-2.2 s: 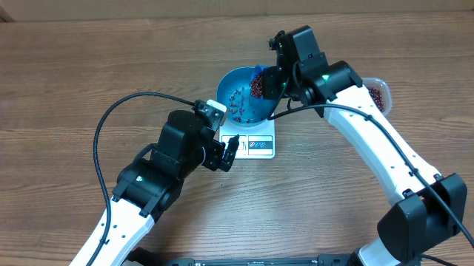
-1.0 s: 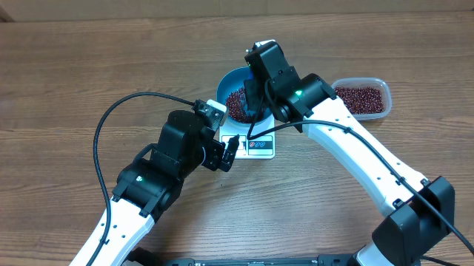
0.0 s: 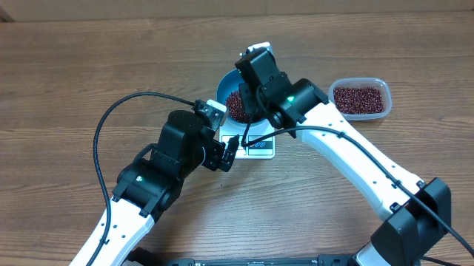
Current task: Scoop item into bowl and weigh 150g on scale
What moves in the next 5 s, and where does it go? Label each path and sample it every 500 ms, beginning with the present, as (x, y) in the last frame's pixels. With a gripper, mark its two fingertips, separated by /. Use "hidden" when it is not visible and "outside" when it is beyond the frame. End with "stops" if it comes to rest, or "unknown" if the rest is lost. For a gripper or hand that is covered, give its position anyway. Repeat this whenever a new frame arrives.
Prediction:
blue measuring scoop: (253, 93) (253, 91) (253, 90) (254, 87) (255, 84) (256, 83) (255, 82) (319, 64) (386, 71) (368, 83) (360, 90)
robot's right gripper: (257, 88)/(257, 88) (255, 89)/(255, 89) (258, 87)/(258, 87) (254, 89)/(254, 89) (256, 87)/(256, 87) (258, 86)/(258, 86) (256, 85)/(256, 85) (320, 65)/(320, 65) (379, 72)/(379, 72) (368, 83)/(368, 83) (361, 95)/(361, 95)

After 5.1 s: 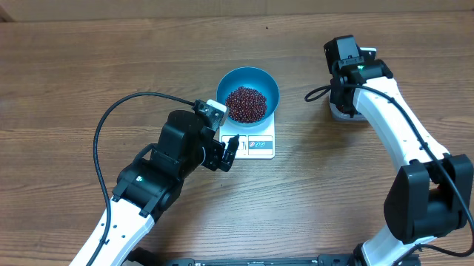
blue measuring scoop: (358, 92) (353, 98) (351, 101) (354, 99) (359, 98) (362, 96) (364, 91) (365, 86) (353, 81) (327, 73) (284, 63)
robot's right gripper: (360, 96)/(360, 96) (351, 100)/(351, 100) (340, 98)/(340, 98) (349, 94)/(349, 94) (361, 95)/(361, 95) (373, 98)/(373, 98) (382, 95)/(382, 95) (382, 89)/(382, 89) (373, 82)/(373, 82) (344, 72)/(344, 72) (293, 66)/(293, 66)

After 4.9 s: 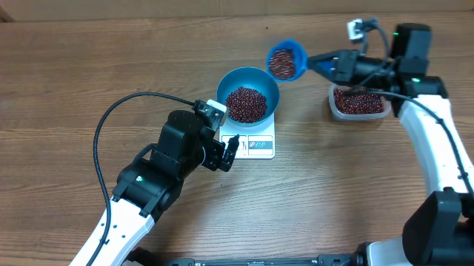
blue measuring scoop: (291, 61) (256, 72) (257, 74) (258, 76) (259, 78) (260, 80) stops
robot's right gripper: (304, 63)/(304, 63) (264, 73)/(264, 73) (255, 77)/(255, 77) (263, 79)/(263, 79) (262, 82)/(262, 82) stops

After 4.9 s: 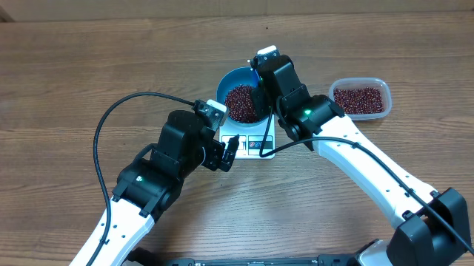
blue measuring scoop: (261, 82) (260, 83) (260, 85) (260, 86) (259, 86) (259, 86) (259, 86) (259, 86) (259, 81) (275, 60) (352, 64)
robot's right gripper: (264, 85)/(264, 85) (263, 87)/(263, 87) (263, 90)/(263, 90) (263, 90)/(263, 90) (263, 89)/(263, 89) (260, 87)/(260, 87) (260, 87)/(260, 87) (259, 87)/(259, 87) (259, 87)/(259, 87) (278, 56)/(278, 56) (356, 71)/(356, 71)

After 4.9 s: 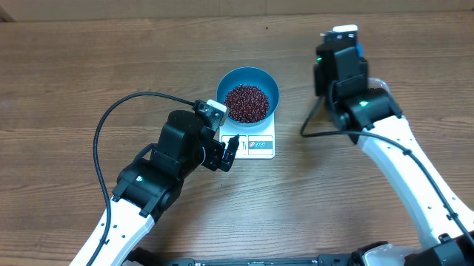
blue measuring scoop: (347, 61) (373, 78) (364, 86) (355, 94) (352, 99) (357, 100) (360, 100) (355, 100) (352, 99) (354, 99) (358, 98)
robot's right gripper: (343, 66)/(343, 66) (372, 81)/(372, 81) (354, 97)/(354, 97) (345, 95)/(345, 95) (348, 86)/(348, 86) (361, 89)/(361, 89) (364, 93)/(364, 93) (353, 95)/(353, 95) (350, 95)/(350, 95) (358, 95)/(358, 95) (366, 96)/(366, 96)

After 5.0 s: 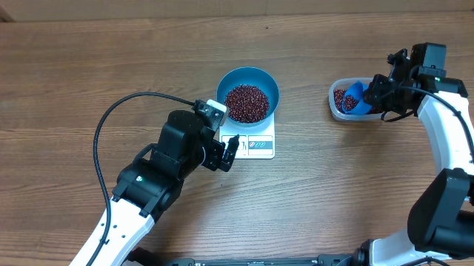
blue measuring scoop: (358, 98) (363, 90) (365, 82) (355, 75) (336, 75) (286, 83) (276, 83) (266, 83) (266, 85) (265, 87) (262, 88)
robot's right gripper: (366, 96)/(366, 96) (371, 88)/(371, 88) (377, 81)/(377, 81) (366, 76)/(366, 76) (349, 76)/(349, 76) (298, 82)/(298, 82) (276, 81)/(276, 81) (269, 86)/(269, 86) (265, 90)/(265, 90) stops

